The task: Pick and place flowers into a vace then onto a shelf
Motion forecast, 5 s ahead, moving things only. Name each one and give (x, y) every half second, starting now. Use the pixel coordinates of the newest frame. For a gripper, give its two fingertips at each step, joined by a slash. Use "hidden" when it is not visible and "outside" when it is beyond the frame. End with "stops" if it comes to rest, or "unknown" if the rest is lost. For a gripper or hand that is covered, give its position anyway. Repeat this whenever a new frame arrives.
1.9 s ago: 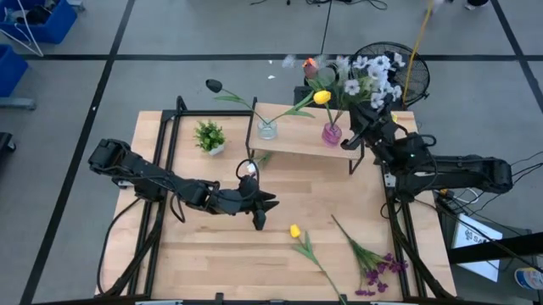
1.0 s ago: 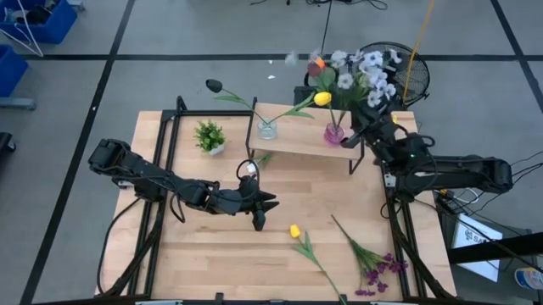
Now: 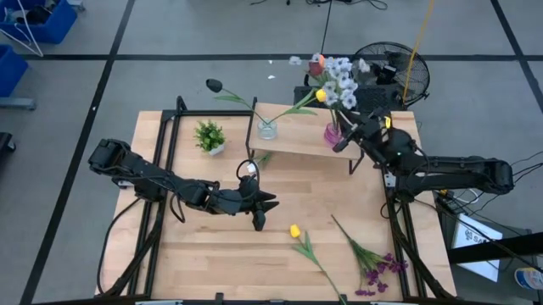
white tulip: (262, 160) (262, 160) (262, 160) (262, 160) (262, 160) (264, 167) (268, 191) (270, 209) (269, 207) (270, 208) (272, 211)
robot's left gripper: (276, 197)/(279, 203) (276, 197)/(279, 203) (265, 186)/(269, 191) (255, 169)/(260, 172) (253, 167)/(258, 169) (255, 173)/(255, 174) (261, 199)/(262, 199) (253, 220)/(253, 220) stops
robot's right gripper: (335, 110)/(339, 107) (339, 115)/(345, 110) (359, 127)/(363, 120) (361, 153)/(361, 144) (361, 155)/(361, 146) (362, 154)/(362, 146) (348, 170)/(347, 161) (291, 214)/(290, 206) (276, 215)/(275, 208) (274, 208)/(274, 200) (275, 208)/(274, 205)

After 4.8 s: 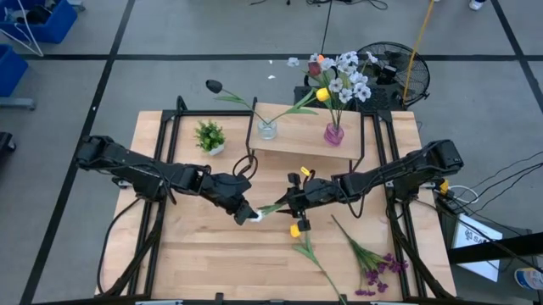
white tulip: (271, 208) (274, 216) (277, 194) (279, 162) (274, 166) (271, 173) (268, 172) (252, 155) (251, 122) (259, 112) (261, 111)
robot's left gripper: (256, 217)/(257, 217) (255, 216)/(256, 218) (255, 212)/(257, 219) (260, 205)/(263, 211) (271, 164)/(273, 173) (272, 167)/(273, 176) (273, 172)/(273, 173) (253, 153)/(253, 153) (244, 111)/(244, 111) (259, 104)/(260, 104) (260, 104)/(261, 105)
robot's right gripper: (276, 211)/(274, 204) (276, 212)/(276, 211) (281, 218)/(281, 218) (276, 165)/(276, 164) (273, 177)/(273, 176) (272, 182)/(272, 181) (272, 184)/(272, 179) (272, 198)/(272, 190) (274, 202)/(274, 194) stops

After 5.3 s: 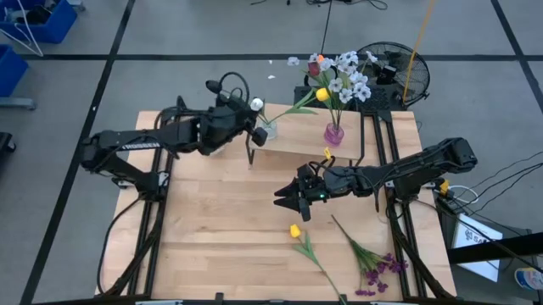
white tulip: (261, 112) (258, 108) (253, 119) (249, 116) stops
robot's left gripper: (261, 106)/(262, 107) (258, 107)/(265, 112) (253, 131)/(261, 138) (239, 119)/(248, 126) (220, 117)/(226, 126) (236, 169)/(233, 185) (249, 180)/(246, 196) (249, 179)/(247, 195) (249, 172)/(248, 187) stops
robot's right gripper: (274, 202)/(274, 195) (274, 201)/(274, 195) (279, 193)/(278, 185) (280, 193)/(278, 185) (287, 204)/(285, 195) (319, 247)/(320, 239) (349, 243)/(355, 238) (351, 243)/(356, 237) (354, 241)/(356, 239) (353, 251)/(353, 251) (362, 270)/(364, 263)

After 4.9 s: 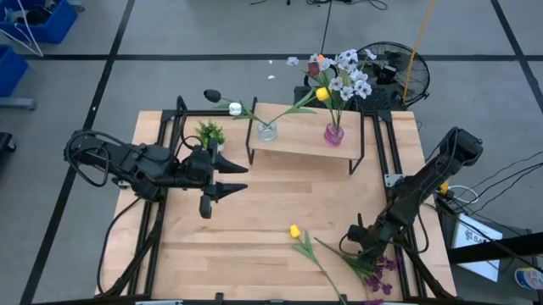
white blossom bouquet: (345, 81) (345, 81) (347, 80) (347, 80) (347, 80) (347, 80) (347, 80) (348, 79) (348, 78) (343, 76) (335, 74)
purple flower bouquet: (367, 270) (367, 274) (336, 257) (326, 247) (320, 239) (318, 232) (319, 227) (291, 172) (258, 110) (266, 110) (295, 141)
robot's left gripper: (249, 171)/(248, 186) (249, 171)/(248, 186) (269, 195)/(267, 209) (294, 204)/(290, 216) (307, 211)/(303, 222) (308, 212)/(306, 218) (307, 215)/(307, 215) (293, 221)/(293, 221) (255, 128)/(255, 128) (254, 103)/(254, 103) (282, 162)/(282, 162)
robot's right gripper: (361, 268)/(363, 262) (363, 273)/(364, 271) (332, 256)/(332, 256) (318, 236)/(318, 236) (314, 228)/(314, 228) (311, 220)/(311, 220) (307, 212)/(307, 214) (309, 210)/(308, 212) (307, 205)/(305, 206) (305, 201)/(303, 200) (318, 166)/(315, 161)

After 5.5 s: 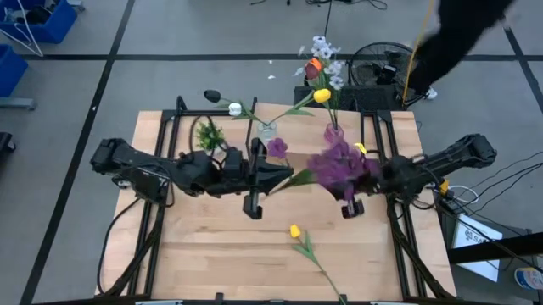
purple flower bouquet: (321, 170) (291, 153) (303, 178) (304, 182) (297, 179) (304, 175) (301, 172) (291, 169) (290, 166) (286, 160) (277, 136)
robot's left gripper: (293, 171)/(293, 171) (270, 164)/(270, 164) (278, 179)/(277, 180) (283, 179)/(283, 180) (286, 182)/(286, 189) (284, 186)/(283, 202) (286, 171)/(285, 187) (287, 170)/(286, 183) (288, 175)/(288, 176) (279, 153)/(280, 154) (240, 120)/(240, 120)
robot's right gripper: (319, 180)/(317, 171) (327, 190)/(329, 180) (307, 187)/(308, 168) (299, 195)/(298, 181) (297, 186)/(297, 185) (308, 183)/(308, 183) (299, 185)/(299, 185) (296, 179)/(296, 179) (293, 172)/(293, 169) (293, 187)/(291, 176) (289, 193)/(288, 180)

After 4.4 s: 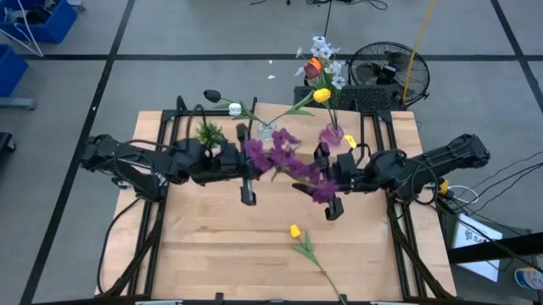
purple flower bouquet: (288, 164) (278, 139) (268, 115) (266, 112) (278, 101) (281, 89) (281, 86) (286, 86) (286, 90) (282, 95) (283, 101)
robot's left gripper: (284, 157)/(284, 158) (239, 125)/(239, 125) (275, 109)/(275, 110) (262, 120)/(262, 120) (284, 122)/(284, 122) (279, 100)/(279, 100) (279, 98)/(280, 98) (282, 95)/(282, 95) (284, 103)/(286, 104) (279, 104)/(281, 105) (279, 105)/(281, 107)
robot's right gripper: (293, 184)/(291, 173) (289, 193)/(288, 180) (291, 197)/(290, 184) (294, 205)/(292, 191) (293, 205)/(291, 191) (295, 210)/(292, 197) stops

